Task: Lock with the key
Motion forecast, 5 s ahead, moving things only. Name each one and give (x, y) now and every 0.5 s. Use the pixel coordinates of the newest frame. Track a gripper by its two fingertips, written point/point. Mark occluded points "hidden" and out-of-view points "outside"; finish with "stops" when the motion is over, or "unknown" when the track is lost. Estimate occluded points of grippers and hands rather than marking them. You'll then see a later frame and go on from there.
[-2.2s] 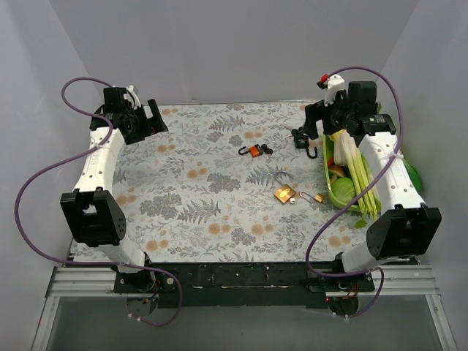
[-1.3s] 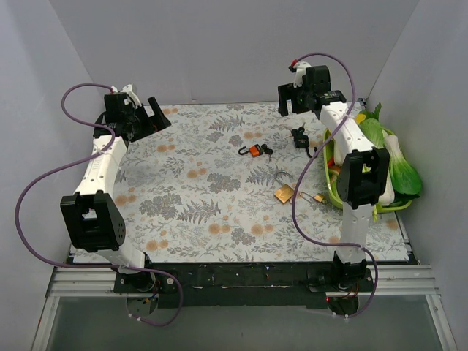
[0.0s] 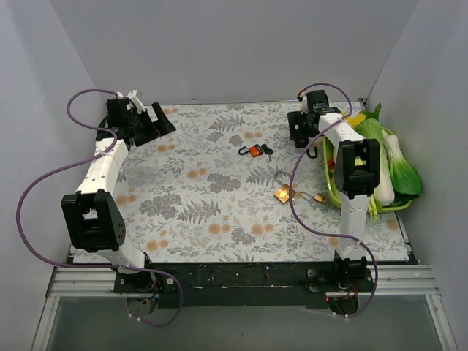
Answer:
black padlock: (305, 145) (304, 145) (298, 142) (278, 146) (256, 162) (258, 149) (256, 141) (251, 136) (246, 132) (244, 143) (242, 157)
black padlock's keys: hidden hidden hidden (263, 139) (241, 156) (247, 138) hidden hidden hidden hidden hidden
robot's left gripper: (154, 137)/(174, 128) (155, 137)/(175, 127) (160, 133)/(180, 127) (193, 128)/(207, 145) (232, 154)/(234, 184) (221, 137)/(241, 151) (232, 135)/(250, 132) (236, 131)/(251, 126) (240, 124)/(249, 121) (240, 124)/(245, 123) (236, 145)/(239, 144)
robot's right gripper: (292, 139)/(311, 137) (292, 144)/(305, 143) (287, 147)/(298, 144) (266, 145)/(272, 140) (245, 166)/(247, 163) (246, 144)/(254, 149) (244, 124)/(255, 131) (238, 113)/(249, 121) (237, 117)/(247, 126) (238, 115)/(251, 127) (272, 128)/(287, 114)

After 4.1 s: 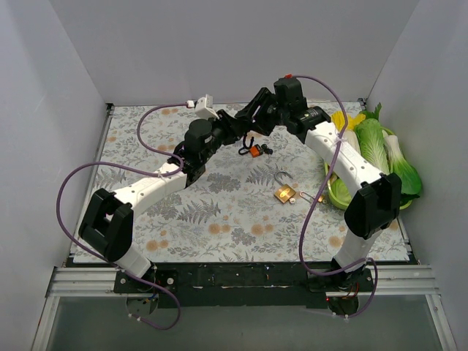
black padlock: (246, 132) (244, 146) (241, 161) (241, 174) (241, 180) (240, 181) (242, 179) (244, 178) (244, 176) (244, 173) (244, 154)
black padlock's keys: hidden hidden hidden (260, 165) hidden hidden hidden hidden hidden (260, 176) (259, 158)
robot's left gripper: (241, 122)/(245, 121) (238, 129)/(242, 127) (237, 152)/(239, 151) (246, 171)/(246, 167) (248, 175)/(248, 171) (247, 175)/(248, 171) (233, 171)/(235, 159) (225, 179)/(229, 177) (232, 187)/(233, 187) (233, 177)/(234, 178) (232, 159)/(233, 160)
robot's right gripper: (237, 117)/(248, 126) (245, 110)/(259, 121) (273, 145)/(284, 121) (258, 186)/(258, 159) (250, 183)/(249, 164) (249, 177)/(248, 166) (253, 178)/(252, 173) (253, 175)/(253, 169) (251, 176)/(251, 170) (248, 174)/(249, 146) (248, 160)/(254, 133)

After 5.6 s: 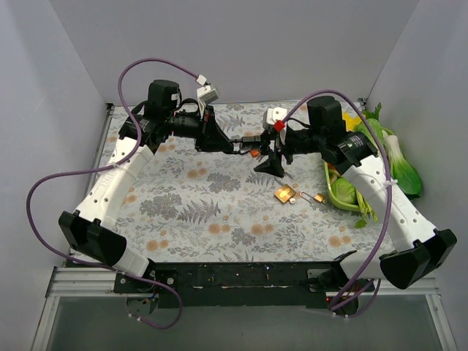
black padlock: (246, 144) (247, 148) (249, 151) (246, 151) (246, 151) (245, 153) (245, 154) (246, 157) (247, 160) (248, 163) (248, 165)
black padlock's keys: (264, 148) hidden hidden (271, 167) (270, 170) (270, 170) (269, 170) hidden (268, 175) hidden hidden
robot's left gripper: (234, 146)/(234, 148) (238, 151)/(238, 152) (238, 149)/(238, 151) (230, 143)/(234, 156) (232, 153)/(233, 155) (232, 153)/(234, 157) (233, 155)/(234, 157) (237, 162)/(237, 164) (241, 164)/(241, 166) stops
robot's right gripper: (253, 167)/(256, 140) (249, 163)/(249, 146) (248, 161)/(248, 151) (248, 162)/(248, 154) (247, 162)/(247, 154) (247, 163)/(247, 155) (246, 165)/(246, 157) (242, 166)/(242, 160) (241, 169)/(240, 163) (242, 172)/(241, 167) (245, 175)/(245, 169)

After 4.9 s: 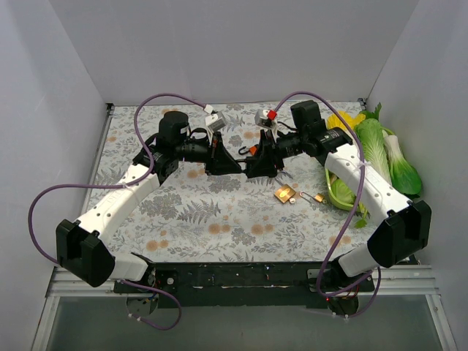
black padlock: (249, 166) (245, 160) (243, 165) (242, 169) (239, 169) (215, 161) (181, 150) (173, 153) (173, 155) (176, 157) (185, 166)
black padlock's keys: hidden (265, 162) (262, 169) (262, 175) (260, 174) (250, 167) (233, 158) (222, 144) (223, 137) stops
robot's left gripper: (242, 168)/(243, 169) (237, 163)/(237, 164) (234, 167)/(234, 168) (232, 169)/(233, 170) (231, 170)/(231, 171) (207, 157)/(207, 158) (176, 152)/(178, 152) (169, 160)/(171, 159) (169, 160)/(171, 160) (171, 162)/(173, 162) (174, 166)/(175, 167)
robot's right gripper: (245, 175)/(244, 169) (248, 177)/(246, 161) (255, 176)/(253, 166) (257, 178)/(257, 172) (257, 175)/(257, 170) (265, 167)/(265, 163) (235, 155)/(237, 152) (215, 143)/(218, 141) (218, 132)/(222, 131) (218, 131)/(231, 127) (222, 129)/(228, 116)

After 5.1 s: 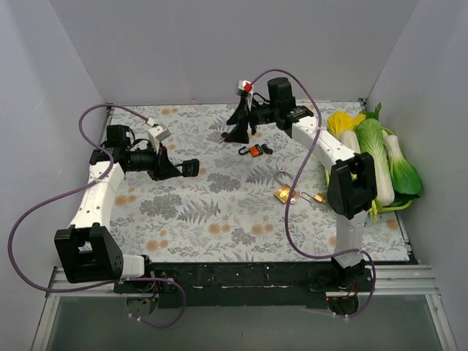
black padlock: (187, 168) (208, 176) (208, 174) (208, 172) (221, 137) (224, 116) (215, 121) (207, 125) (203, 137) (199, 148) (201, 146)
robot's left gripper: (180, 172)/(181, 173) (199, 178)/(200, 179) (200, 176)/(201, 178) (201, 176)/(201, 178) (183, 135)/(196, 127) (201, 124)/(211, 106) (204, 125)/(213, 107) (208, 126)/(214, 117) (201, 137)/(210, 130) (195, 151)/(206, 147) (196, 147)/(207, 144)
robot's right gripper: (224, 140)/(226, 124) (217, 184)/(213, 169) (216, 182)/(214, 176) (213, 182)/(211, 176) (225, 140)/(229, 136) (217, 123)/(223, 121) (206, 126)/(212, 124) (206, 129)/(212, 127) (231, 124)/(248, 116) (255, 139)/(274, 128) (260, 143)/(279, 133)

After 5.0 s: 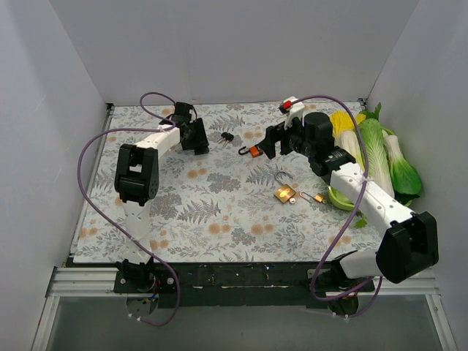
robot's left gripper: (196, 148)/(207, 144) (199, 142)/(210, 139) (197, 140)/(213, 136) (199, 114)/(220, 111) (182, 114)/(202, 117) (186, 135)/(204, 137) (188, 135)/(205, 137) stops
robot's right gripper: (260, 143)/(278, 133) (260, 144)/(279, 133) (262, 144)/(280, 133) (266, 143)/(284, 130) (268, 153)/(273, 135) (264, 159)/(263, 141) (260, 162)/(257, 144) (256, 159)/(255, 142) (259, 166)/(257, 155) (254, 169)/(256, 155) (253, 163)/(255, 157)

